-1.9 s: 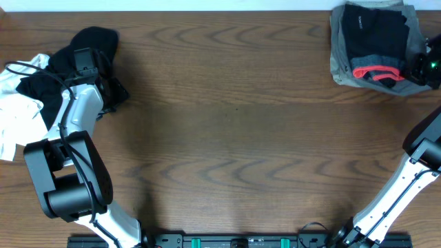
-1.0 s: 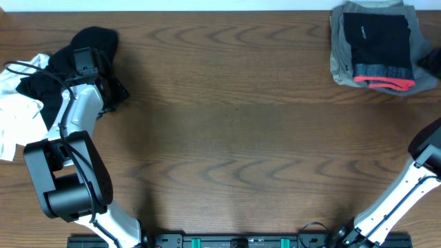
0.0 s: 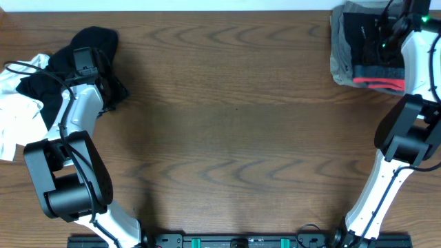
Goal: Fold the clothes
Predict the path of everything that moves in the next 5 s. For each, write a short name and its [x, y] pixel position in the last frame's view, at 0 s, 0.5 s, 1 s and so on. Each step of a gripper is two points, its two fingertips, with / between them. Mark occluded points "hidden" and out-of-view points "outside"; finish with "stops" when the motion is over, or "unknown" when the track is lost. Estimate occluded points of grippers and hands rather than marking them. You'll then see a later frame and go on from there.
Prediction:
robot's right gripper: [360, 60]/[376, 62] [352, 64]/[378, 70] [377, 16]/[415, 22] [353, 7]/[387, 13] [347, 17]/[378, 31] [359, 23]/[399, 35] [361, 67]/[404, 74] [334, 122]/[370, 127] [331, 134]/[365, 139] [329, 138]/[363, 144] [329, 138]/[363, 144]

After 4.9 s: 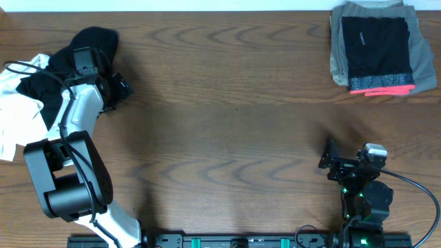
robot's left gripper: [98, 108]/[123, 90] [98, 108]/[123, 90] [81, 103]/[110, 81] [89, 117]/[121, 98] [104, 141]/[133, 127] [104, 141]/[137, 131] [109, 139]/[145, 133] [113, 142]/[148, 136] stops

